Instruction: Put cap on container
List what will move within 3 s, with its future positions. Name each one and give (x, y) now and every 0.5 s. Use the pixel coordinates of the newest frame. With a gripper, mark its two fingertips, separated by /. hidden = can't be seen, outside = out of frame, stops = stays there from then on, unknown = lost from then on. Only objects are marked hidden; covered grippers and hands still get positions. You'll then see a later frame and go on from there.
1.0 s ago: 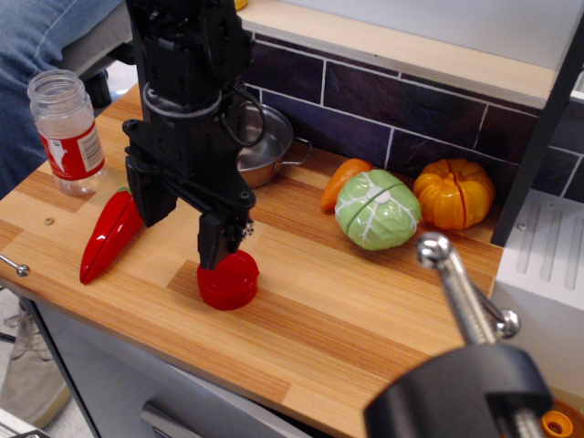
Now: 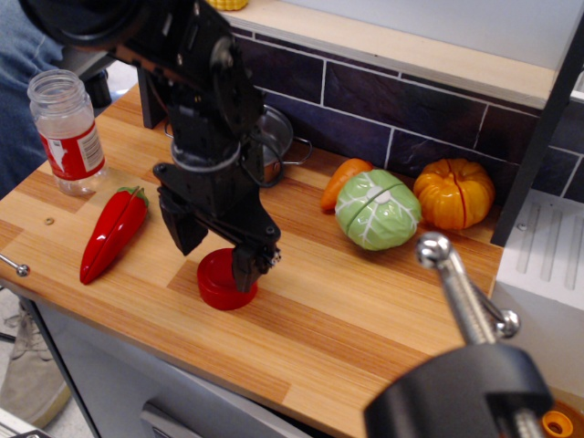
red cap: (228, 279) (231, 275) (221, 231) (148, 118) (69, 55) (53, 77) (55, 82)
black robot gripper: (186, 251)/(244, 289) (203, 268)/(257, 305) (193, 224)/(246, 261) (125, 114)/(172, 148) (52, 54)/(90, 84) (38, 71)/(74, 104) (39, 74)/(74, 109)

